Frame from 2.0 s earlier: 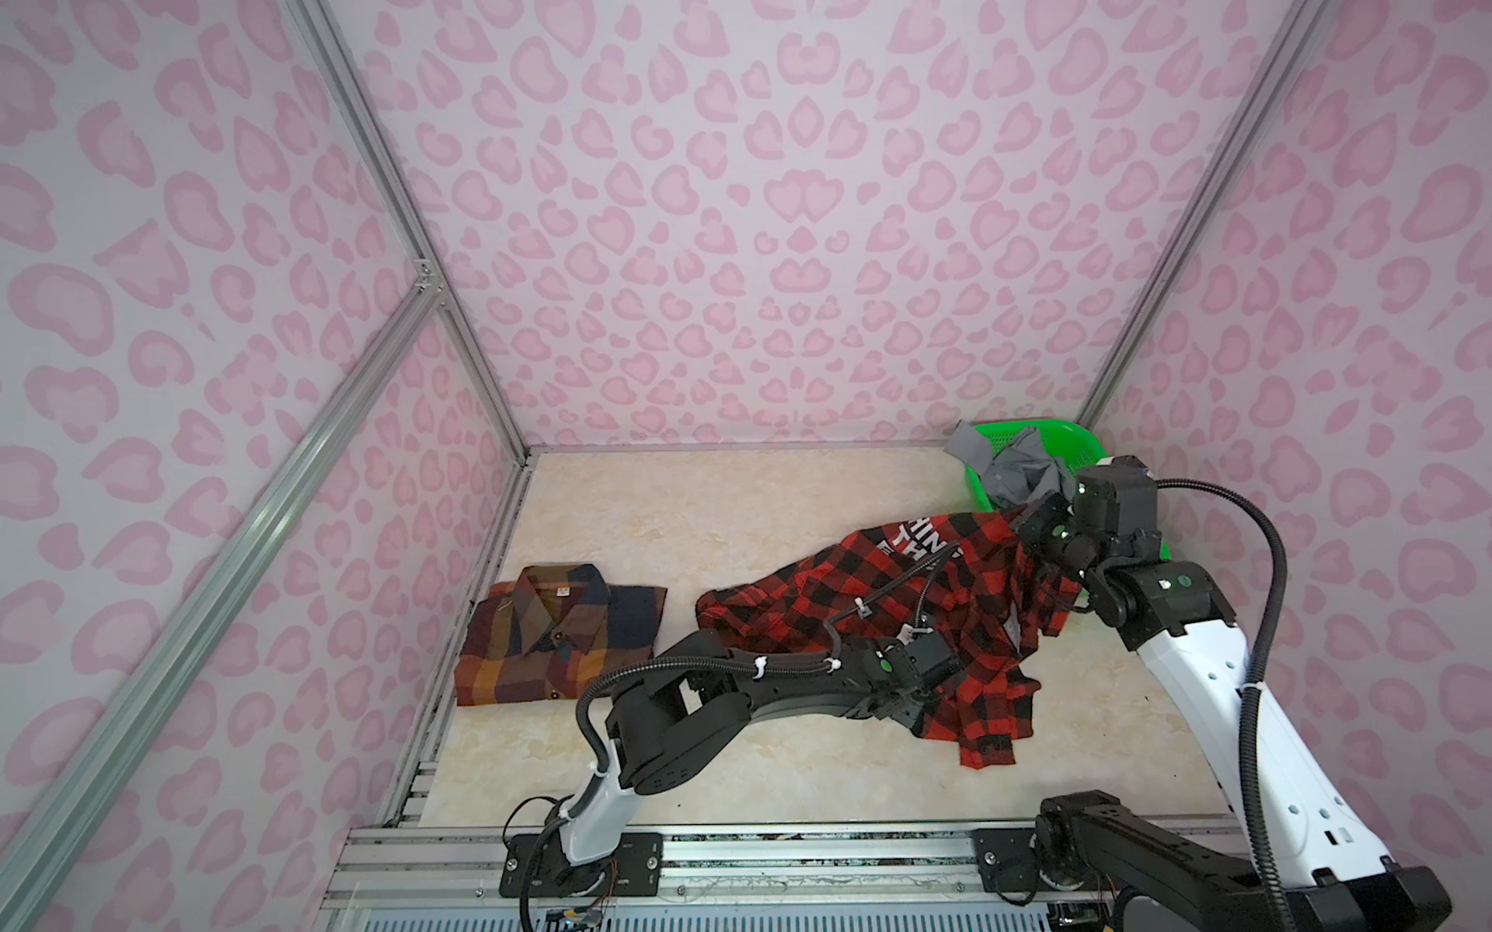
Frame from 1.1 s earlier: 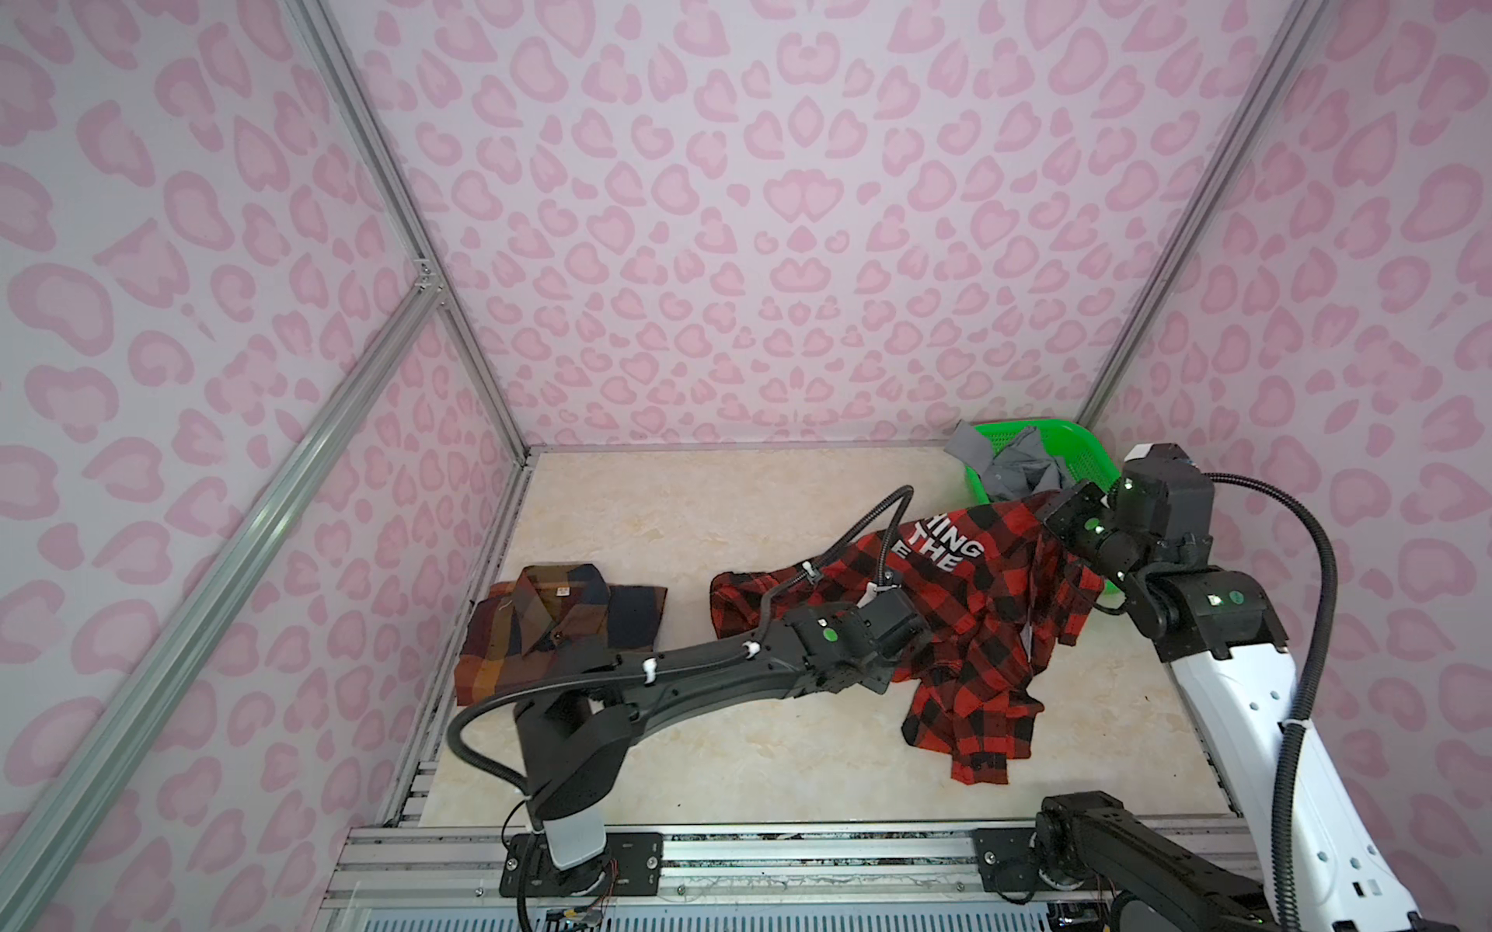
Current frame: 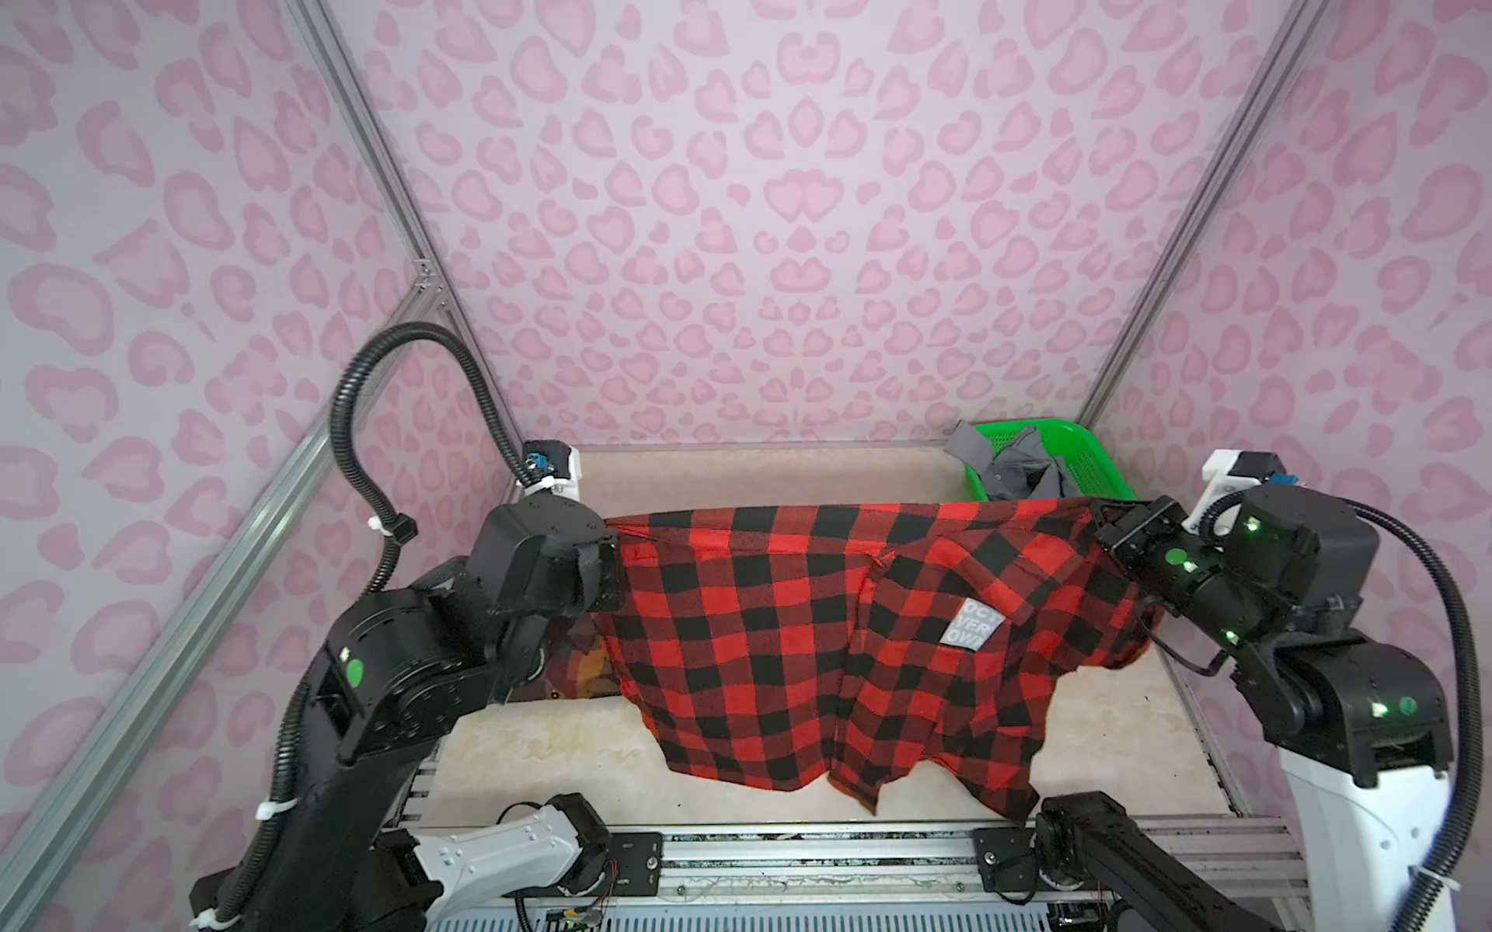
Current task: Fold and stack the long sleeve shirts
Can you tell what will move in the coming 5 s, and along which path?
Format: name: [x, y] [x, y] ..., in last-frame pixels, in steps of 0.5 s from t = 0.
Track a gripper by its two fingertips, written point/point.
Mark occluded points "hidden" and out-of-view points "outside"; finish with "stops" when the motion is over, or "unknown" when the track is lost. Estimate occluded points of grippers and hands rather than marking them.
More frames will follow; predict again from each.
red and black plaid shirt: [863, 634] [830, 646] [822, 626] stops
robot's left gripper: [597, 529]/[599, 529] [651, 523]/[653, 523] [670, 478]/[671, 478] [670, 470]/[700, 470] [610, 549]/[644, 536] [576, 636]/[605, 616] [553, 643]/[583, 625] [585, 618]/[619, 599] [635, 678]/[672, 662] [653, 703]/[688, 689] [652, 703]/[687, 689]
robot's right gripper: [1095, 500]/[1095, 500] [991, 506]/[992, 506] [951, 483]/[951, 483] [937, 446]/[964, 464] [930, 514]/[962, 528] [956, 608]/[991, 622] [990, 654]/[1031, 672] [953, 714]/[963, 716] [903, 639]/[915, 642] [823, 722]/[856, 717] [834, 742]/[841, 740]

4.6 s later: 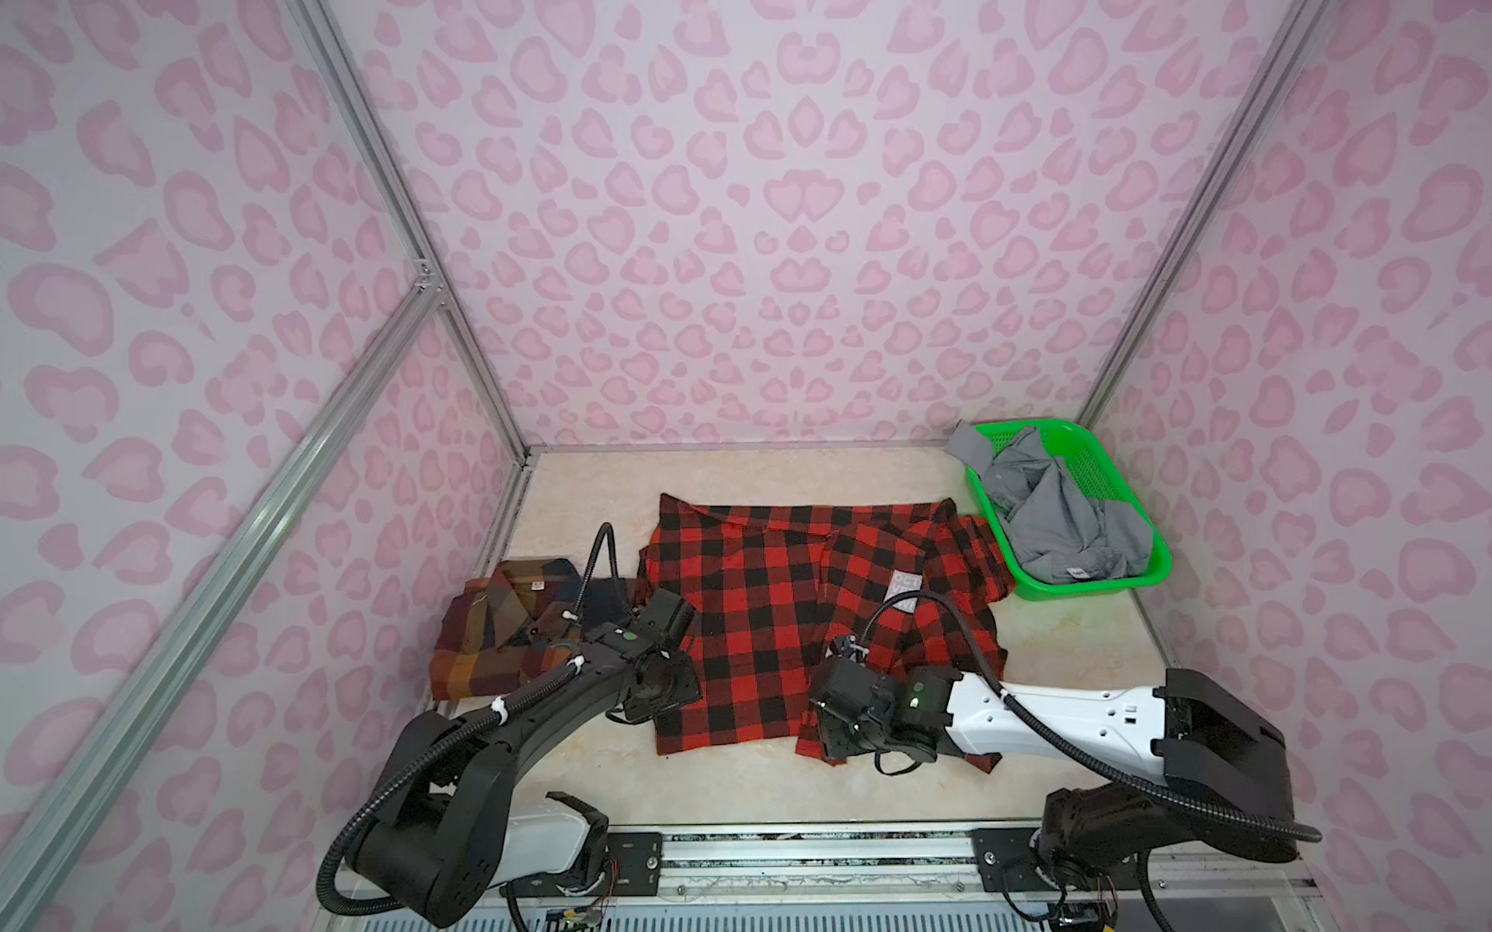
red and black plaid shirt: [818, 624] [815, 621] [811, 618] [817, 606] [823, 594] stops
robot's left gripper: [655, 705]/[691, 691] [651, 701]/[686, 688] [633, 693]/[669, 679] [627, 614]/[672, 593] [620, 507]/[668, 479] [642, 509]/[680, 479] [668, 506]/[688, 487] [670, 499]/[680, 491] [674, 496]/[675, 495] [672, 512]/[673, 512] [674, 515]/[675, 515]
robot's right gripper: [820, 730]/[853, 724] [835, 735]/[836, 735] [866, 586]/[867, 586] [900, 426]/[900, 426] [895, 372]/[896, 372] [897, 407]/[897, 407] [899, 414]/[900, 414] [910, 410]/[910, 410] [923, 403]/[924, 403] [945, 343]/[945, 343] [953, 361]/[954, 361]

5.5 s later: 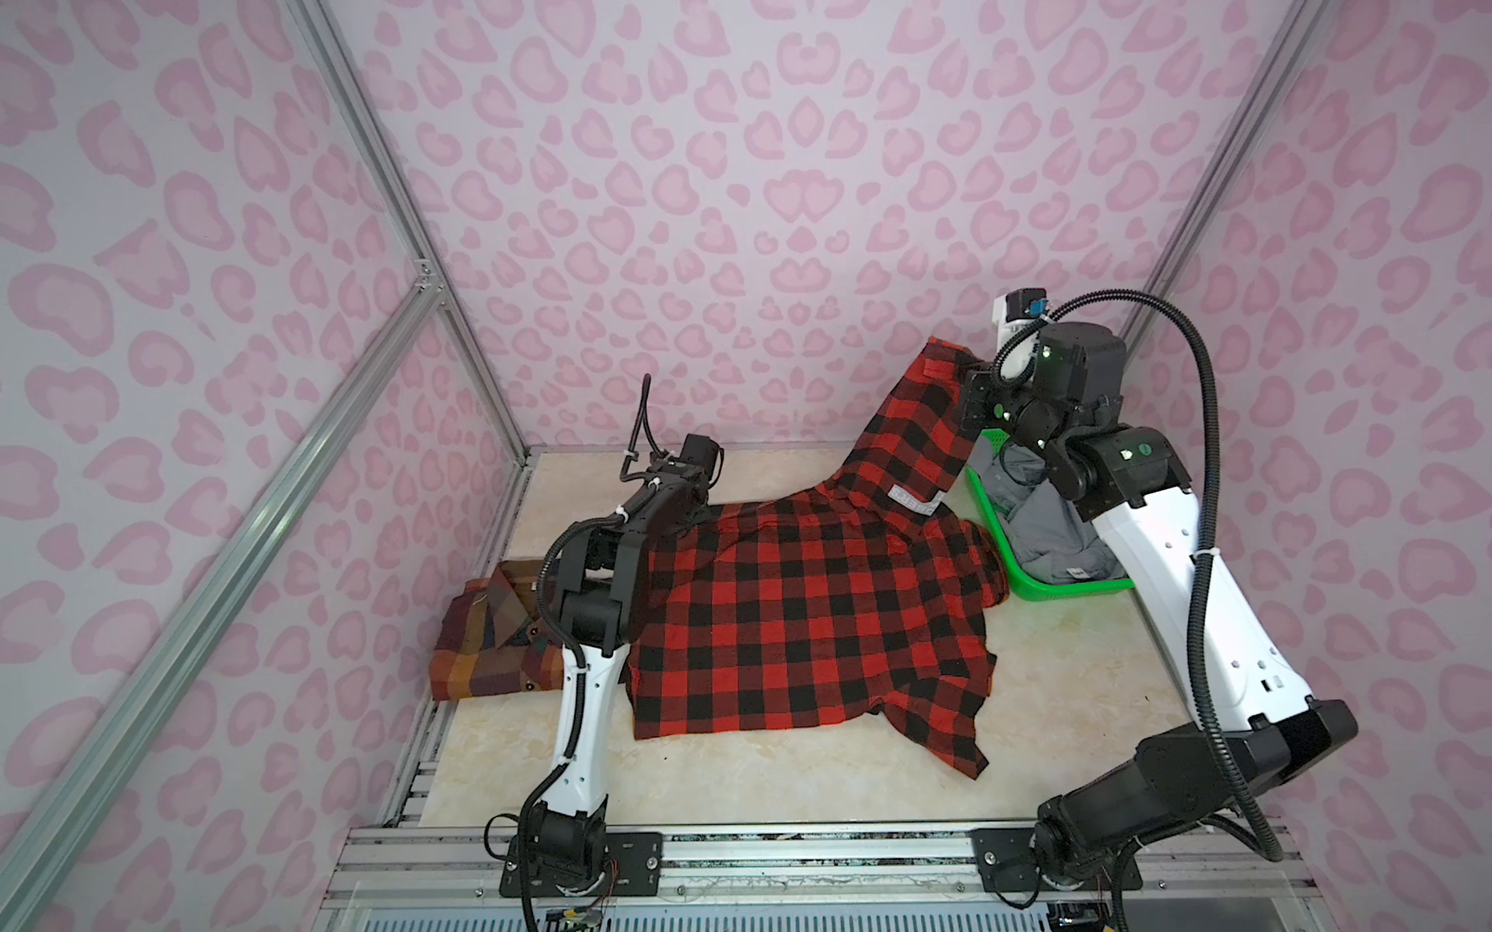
red and black plaid shirt: [828, 589] [828, 588] [824, 590] [815, 598] [807, 606] [812, 584] [815, 578] [810, 587] [809, 597] [808, 607] [807, 615]
robot's left gripper: [673, 520]/[674, 520] [685, 479]/[685, 478] [632, 453]/[633, 452] [649, 506]/[650, 506] [671, 491]/[672, 490] [685, 442]/[686, 442] [684, 450]/[685, 450] [650, 465]/[651, 464] [646, 527]/[646, 526] [649, 569]/[649, 569] [634, 588]/[659, 567]
robot's right gripper: [961, 370]/[961, 370] [944, 377]/[944, 377] [979, 379]/[979, 378] [977, 404]/[977, 404] [973, 375]/[973, 375] [1023, 349]/[1024, 349] [1041, 339]/[1042, 339] [983, 350]/[983, 350] [967, 385]/[968, 385] [986, 428]/[986, 428] [961, 508]/[962, 508]

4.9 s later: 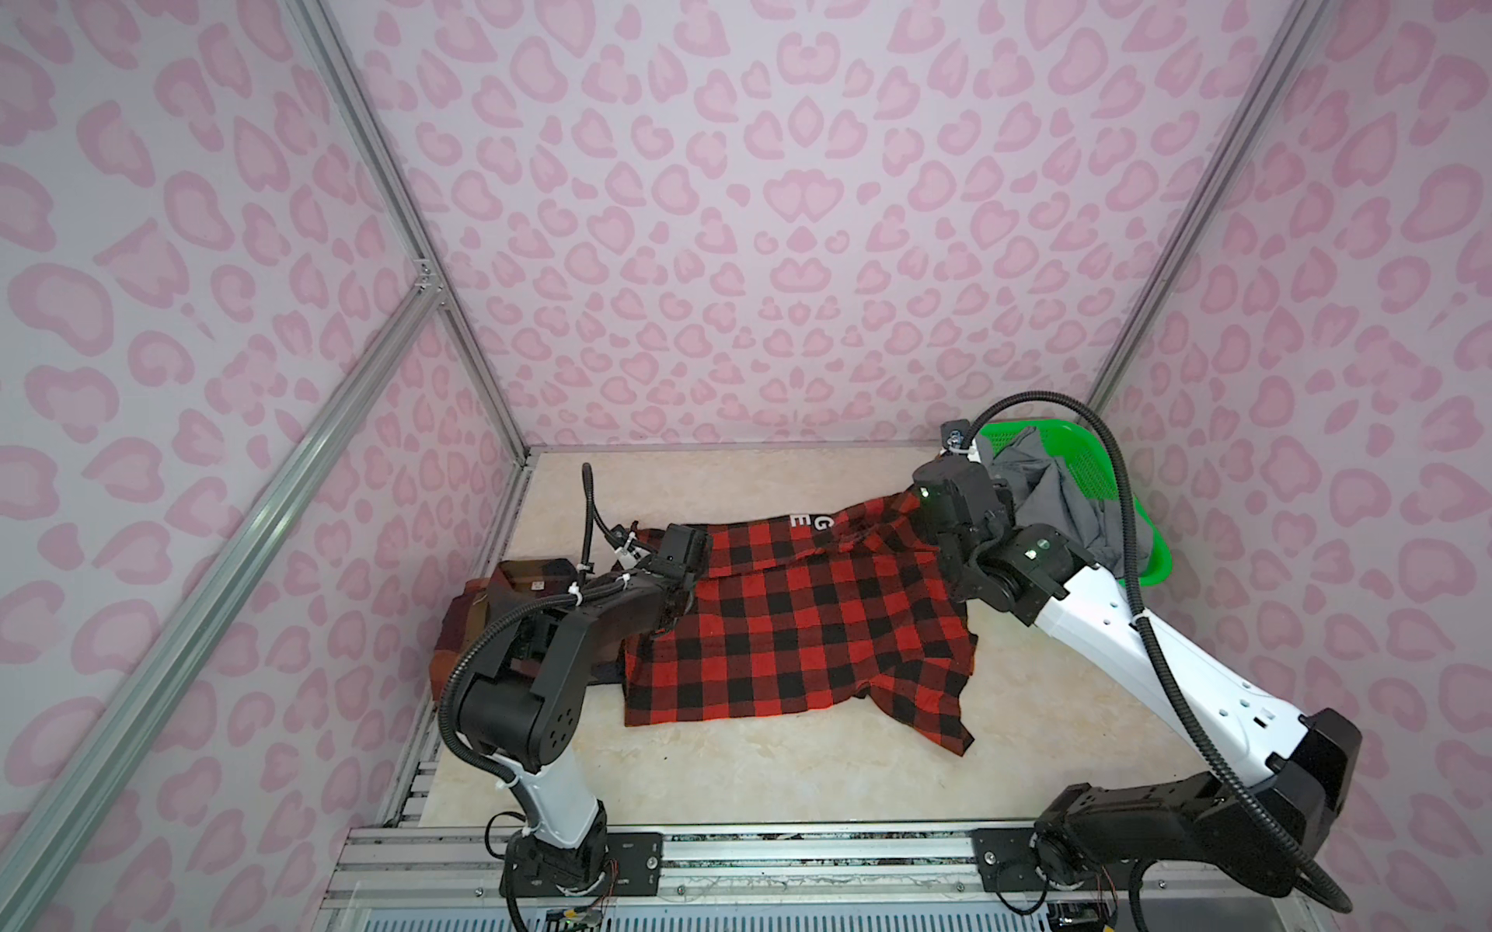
robot's left gripper: [642, 586]/[658, 573] [613, 586]/[651, 550] [583, 604]/[623, 558] [556, 617]/[602, 570] [557, 619]/[604, 572] [566, 610]/[614, 564] [649, 594]/[700, 565] [687, 583]/[714, 581] [682, 566]/[683, 566] [640, 530]/[664, 519] [636, 547]/[676, 525]
robot's right gripper: [968, 485]/[968, 485] [949, 534]/[949, 534] [786, 497]/[786, 496] [707, 524]/[708, 524] [687, 562]/[687, 562] [677, 548]/[702, 531] [797, 492]/[825, 486] [851, 513]/[880, 512] [860, 529]/[887, 530] [872, 536]/[900, 539] [864, 547]/[892, 550]

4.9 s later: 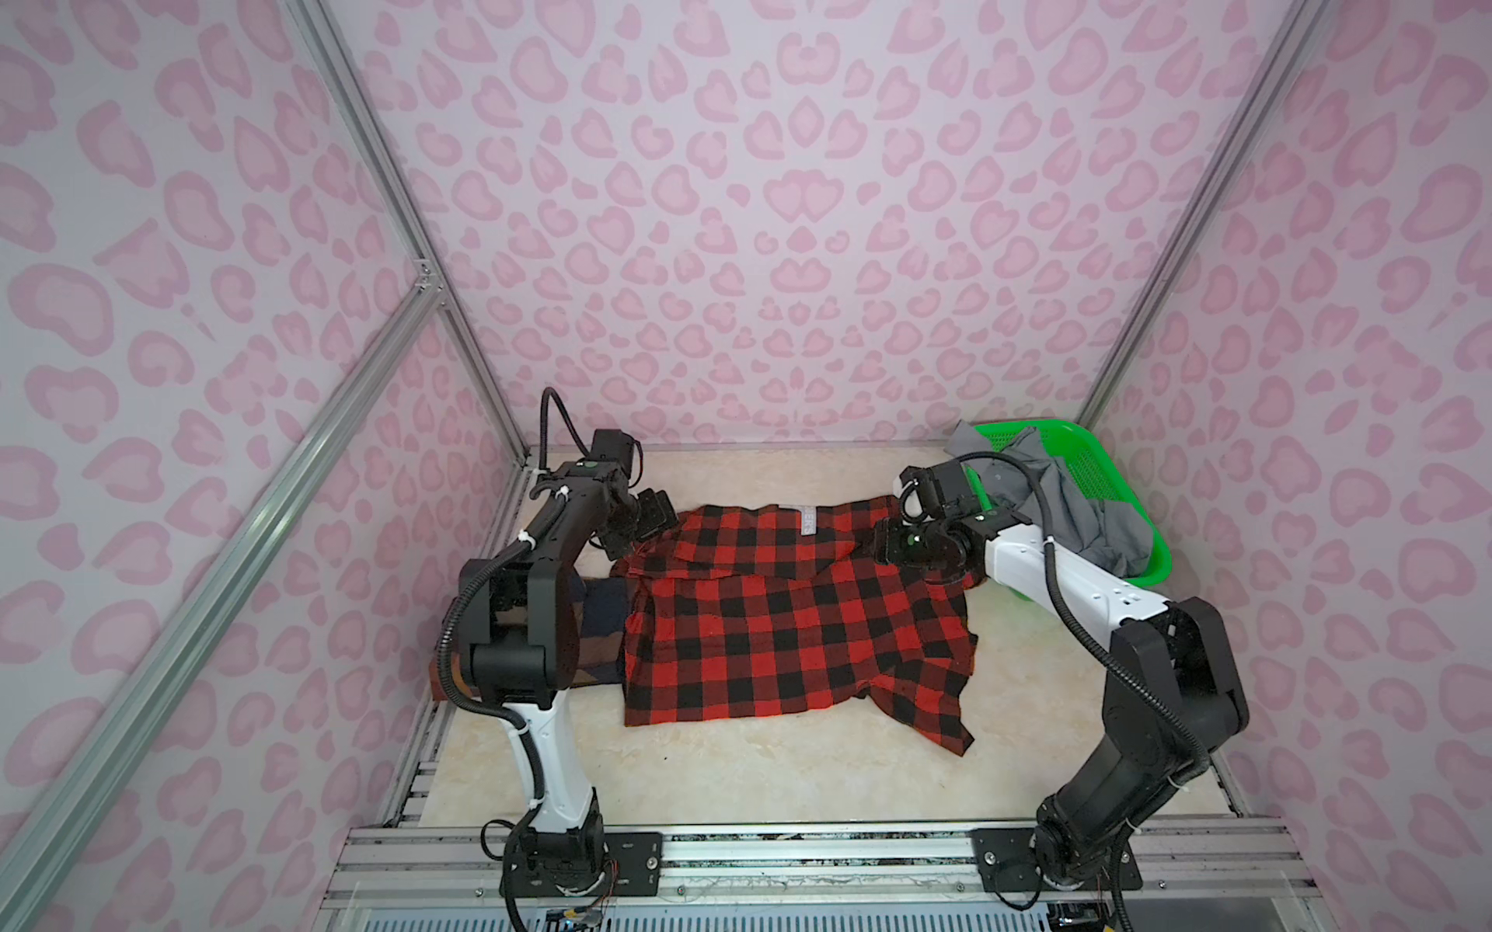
robot's left gripper: [635, 547]/[675, 524] [628, 542]/[665, 527] [627, 538]/[651, 528] [644, 528]/[648, 526] [651, 530]/[653, 529] [652, 545]/[653, 544] [653, 586]/[654, 585] [646, 591]/[655, 586] [627, 610]/[659, 590] [623, 592]/[657, 571] [623, 597]/[657, 577]
robot's right gripper: [866, 546]/[894, 549] [860, 549]/[888, 551] [855, 552]/[883, 553] [853, 552]/[881, 552] [855, 554]/[883, 554] [856, 557]/[884, 557] [865, 553]/[892, 554] [876, 518]/[896, 521] [874, 522]/[890, 525] [796, 562]/[814, 564] [824, 573]/[841, 576]

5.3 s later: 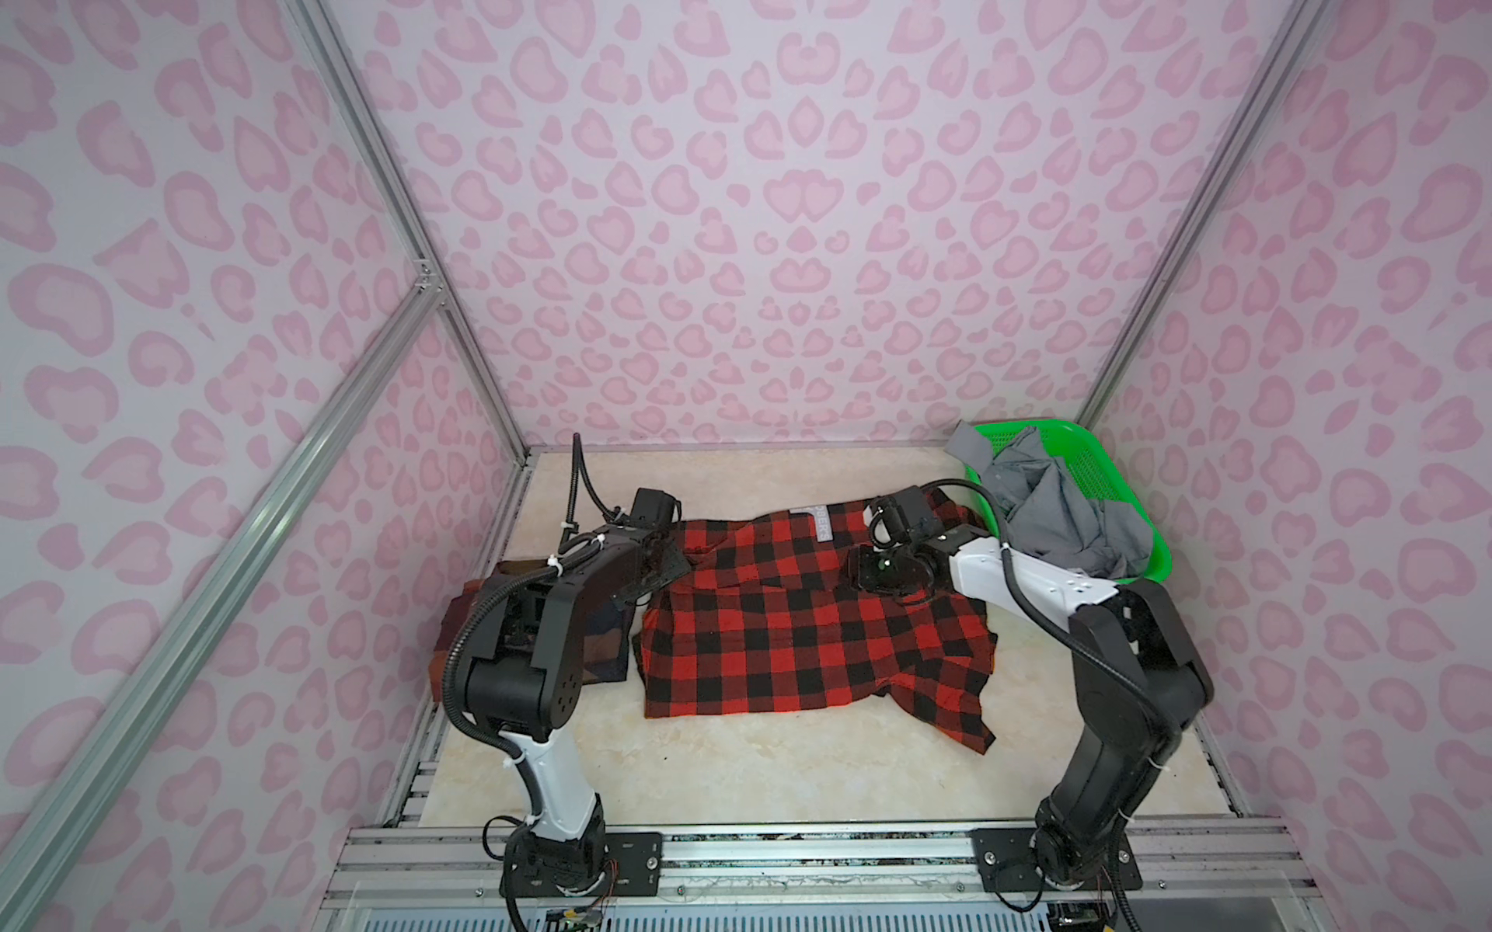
robot's left gripper: [629, 591]/[672, 566] [639, 570]/[689, 544] [651, 564]/[701, 541] [684, 634]/[736, 607] [659, 667]/[712, 639] [658, 670]/[711, 643] stops
robot's right gripper: [843, 576]/[868, 579] [856, 592]/[881, 593] [896, 603]/[922, 607] [955, 706]/[994, 713] [959, 743]/[994, 751] [958, 730]/[958, 730] [929, 642]/[930, 642] [890, 574]/[891, 574] [950, 568]/[989, 581] [984, 660]/[1018, 676] [982, 663]/[1000, 672]

